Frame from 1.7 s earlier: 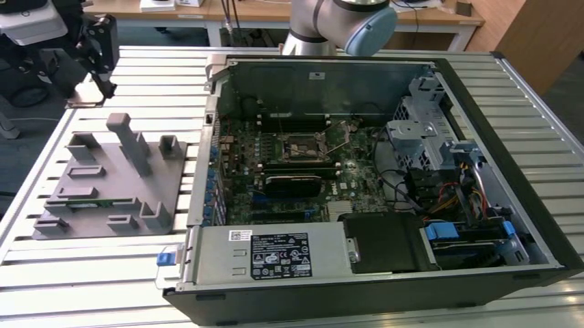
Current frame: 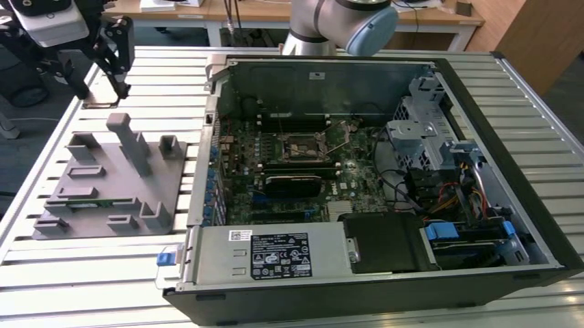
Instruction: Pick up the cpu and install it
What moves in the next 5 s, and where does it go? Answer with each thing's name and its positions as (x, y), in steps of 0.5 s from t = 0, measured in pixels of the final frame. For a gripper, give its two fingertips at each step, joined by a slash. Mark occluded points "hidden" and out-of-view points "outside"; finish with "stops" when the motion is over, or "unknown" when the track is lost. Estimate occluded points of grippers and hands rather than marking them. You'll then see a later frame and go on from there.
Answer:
square silver CPU chip: (102, 96) (107, 96) (111, 96) (116, 96) (123, 96) (131, 96) (142, 97) (152, 97) (162, 97) (170, 97) (178, 97)
gripper: (126, 113)/(93, 114) (131, 113)/(98, 114) (135, 113)/(102, 114) (139, 113)/(107, 114) (146, 113)/(113, 114) (154, 113)/(122, 114) (163, 113)/(131, 114) (174, 113)/(142, 114) (183, 112)/(151, 114) (190, 112)/(159, 114) (199, 112)/(168, 114)

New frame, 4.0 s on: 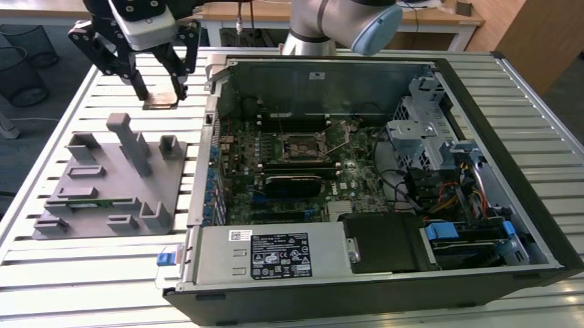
square silver CPU chip: (162, 97) (170, 97) (178, 97) (186, 97) (195, 97) (209, 97) (227, 97) (245, 97) (258, 97) (272, 96) (286, 96)
gripper: (183, 112)/(151, 114) (190, 112)/(159, 114) (199, 112)/(168, 114) (206, 112)/(175, 114) (214, 112)/(183, 113) (228, 112)/(197, 113) (244, 111)/(214, 113) (260, 111)/(230, 112) (275, 110)/(245, 112) (289, 110)/(259, 111) (301, 108)/(272, 110)

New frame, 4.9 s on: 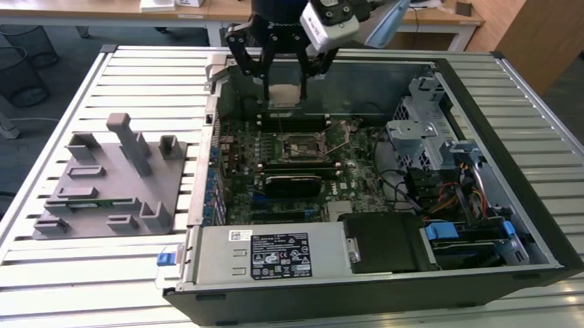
square silver CPU chip: (284, 96) (295, 95) (303, 95) (307, 95) (311, 95) stops
gripper: (299, 109)/(269, 110) (309, 108)/(279, 109) (319, 107)/(290, 108) (327, 107)/(298, 108) (328, 107)/(299, 108) (329, 107)/(300, 108) stops

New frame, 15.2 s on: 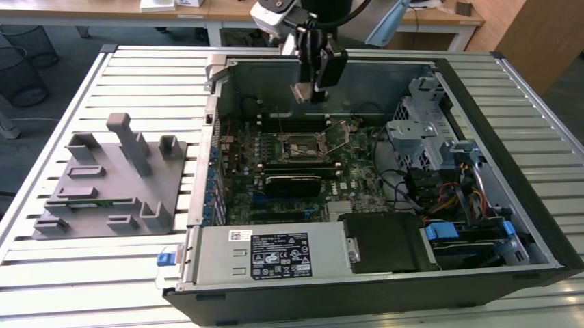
square silver CPU chip: (308, 91) (308, 93) (308, 96) (308, 99) (308, 100) (308, 101) (309, 104) (311, 108) (313, 111) (313, 114) (312, 116)
gripper: (315, 113)/(305, 96) (314, 115)/(305, 98) (312, 118)/(305, 100) (311, 121)/(305, 103) (310, 122)/(305, 104) (310, 121)/(306, 104) (311, 125)/(306, 108) (313, 128)/(309, 111) (315, 131)/(311, 114) (315, 134)/(311, 117) (314, 136)/(310, 119)

